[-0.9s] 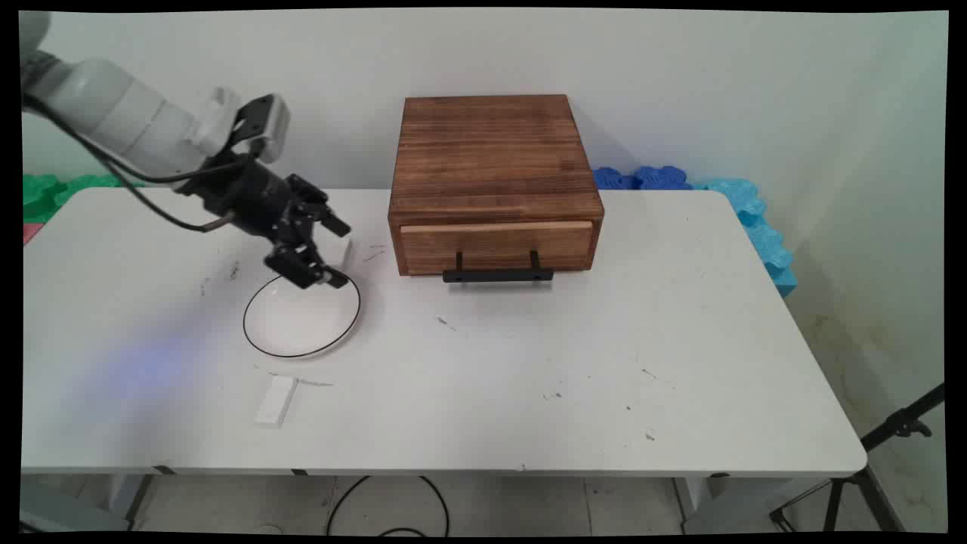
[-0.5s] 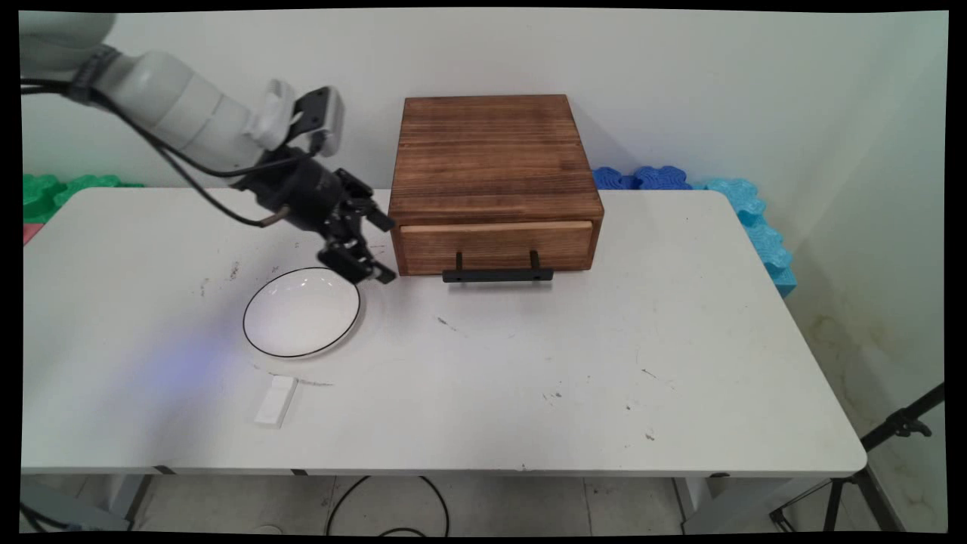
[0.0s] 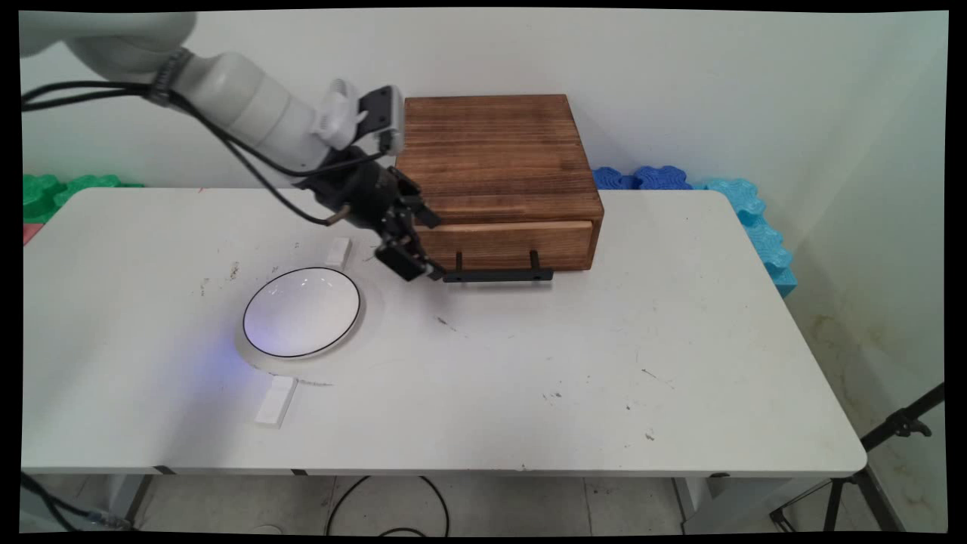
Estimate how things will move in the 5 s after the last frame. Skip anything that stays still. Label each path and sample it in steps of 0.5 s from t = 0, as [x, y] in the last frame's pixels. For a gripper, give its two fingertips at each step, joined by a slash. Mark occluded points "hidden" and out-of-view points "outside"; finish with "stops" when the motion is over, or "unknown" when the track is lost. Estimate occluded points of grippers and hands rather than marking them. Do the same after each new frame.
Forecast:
wooden drawer with black handle: [493, 199] [493, 199] [493, 199] [493, 199] [493, 199] [493, 199] [493, 200] [493, 204] [493, 210] [494, 218] [496, 229]
robot gripper: [440, 275]/[437, 222] [474, 282]/[468, 229] [496, 290]/[486, 239] [507, 300]/[496, 250] [510, 307]/[499, 258] [511, 314]/[500, 266] [512, 320]/[501, 272] [513, 329]/[503, 279] [514, 339]/[503, 288] [513, 352]/[503, 299] [511, 368]/[501, 313]

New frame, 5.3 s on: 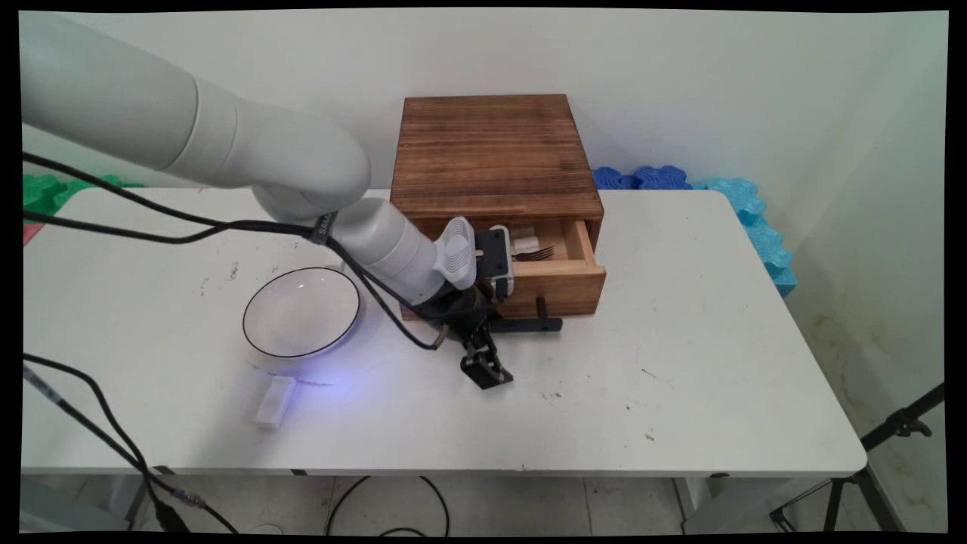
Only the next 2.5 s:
wooden drawer with black handle: [497, 236] [499, 247] [500, 260] [502, 276] [504, 293] [506, 307]
robot gripper: [509, 378]/[500, 322] [508, 396]/[498, 338] [506, 416]/[497, 355] [502, 440]/[493, 377] [499, 468]/[490, 401] [497, 491]/[488, 420]

